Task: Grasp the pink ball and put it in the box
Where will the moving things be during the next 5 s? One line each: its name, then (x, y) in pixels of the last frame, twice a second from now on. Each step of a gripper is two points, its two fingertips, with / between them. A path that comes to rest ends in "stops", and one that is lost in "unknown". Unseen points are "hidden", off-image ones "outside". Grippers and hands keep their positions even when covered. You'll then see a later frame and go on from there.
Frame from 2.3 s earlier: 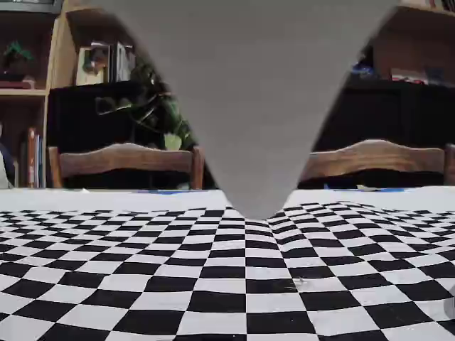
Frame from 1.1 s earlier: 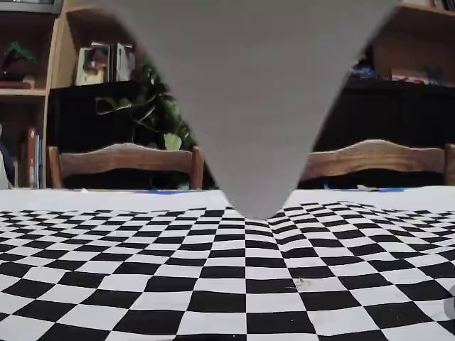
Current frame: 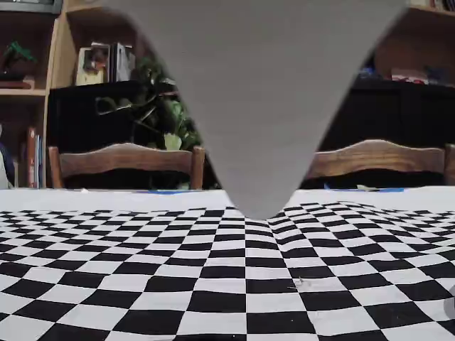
gripper: (257, 210)/(259, 216) (255, 180)/(258, 184) (253, 156)/(257, 159) outside outside outside outside outside outside outside outside

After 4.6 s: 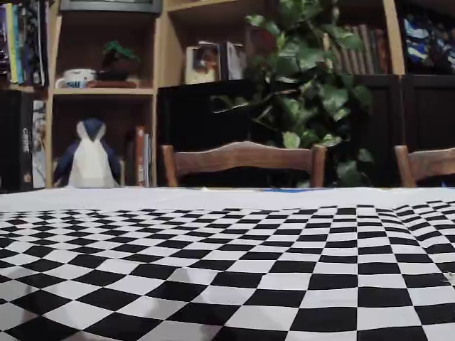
pink faceted ball: hidden hidden (65, 220) (114, 220) (164, 220) (179, 219) (186, 219) (187, 218) (189, 218) (191, 218) (194, 218)
gripper: outside outside outside outside outside outside outside outside (122, 28)/(276, 33) (126, 42)/(275, 46) (132, 65)/(273, 68)

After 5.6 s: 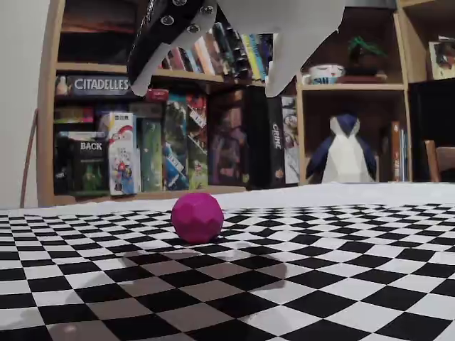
pink faceted ball: (197, 217) (199, 217) (200, 217) (201, 217) (202, 217) (202, 217) (203, 217) (206, 217) (213, 217) (216, 217) (220, 216)
gripper: (139, 92)/(270, 94) (146, 114)/(269, 114) (148, 126)/(269, 127) (150, 139)/(269, 139) (152, 152)/(269, 152) (155, 163)/(268, 163) (158, 174)/(268, 174) (159, 185)/(268, 185) (159, 195)/(268, 196) (160, 200)/(268, 201) (161, 205)/(267, 206)

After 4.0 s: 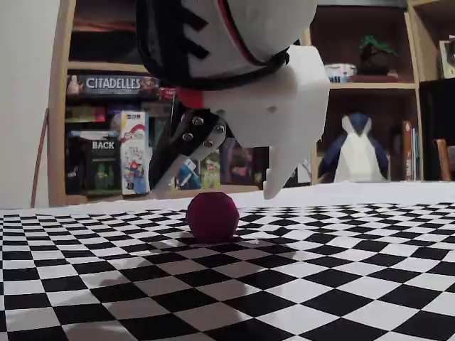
pink faceted ball: (213, 217) (216, 217) (220, 216) (222, 216) (222, 216) (222, 217) (222, 216) (228, 215) (236, 214) (239, 187) (238, 153)
gripper: (159, 195)/(268, 196) (160, 200)/(268, 201) (161, 205)/(267, 206) (163, 209)/(267, 209) (164, 209)/(267, 209) (165, 210)/(267, 210) (181, 214)/(267, 211) (195, 215)/(267, 211) (206, 213)/(267, 210) (208, 187)/(268, 184) (207, 153)/(268, 150)

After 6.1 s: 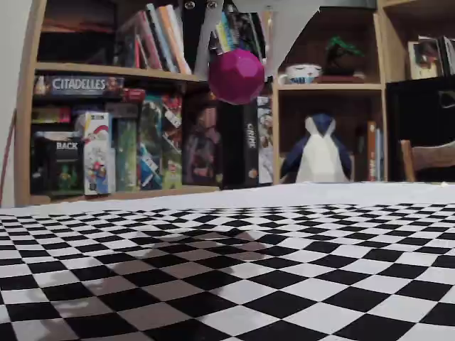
pink faceted ball: (236, 77) (235, 49) (235, 32) (235, 21) (235, 11) (235, 6) (235, 1) stops
gripper: (203, 77)/(269, 73) (201, 50)/(268, 45) (199, 33)/(269, 28) (197, 23)/(271, 18) (195, 14)/(273, 10) (195, 7)/(274, 4) (195, 2)/(275, 0) outside outside outside outside

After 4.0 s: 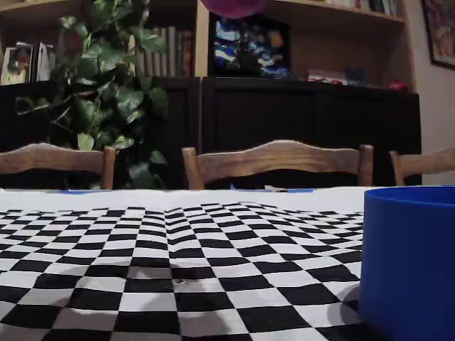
pink faceted ball: (234, 0) (234, 0) (234, 0) (234, 0) (234, 15) (234, 30) (234, 47) (234, 63) (234, 78) (234, 92) (234, 104)
gripper: outside outside outside outside outside (183, 32)/(283, 26) (181, 48)/(284, 41) (180, 63)/(286, 56) (178, 79)/(287, 72) (177, 93)/(288, 86) (176, 105)/(289, 98)

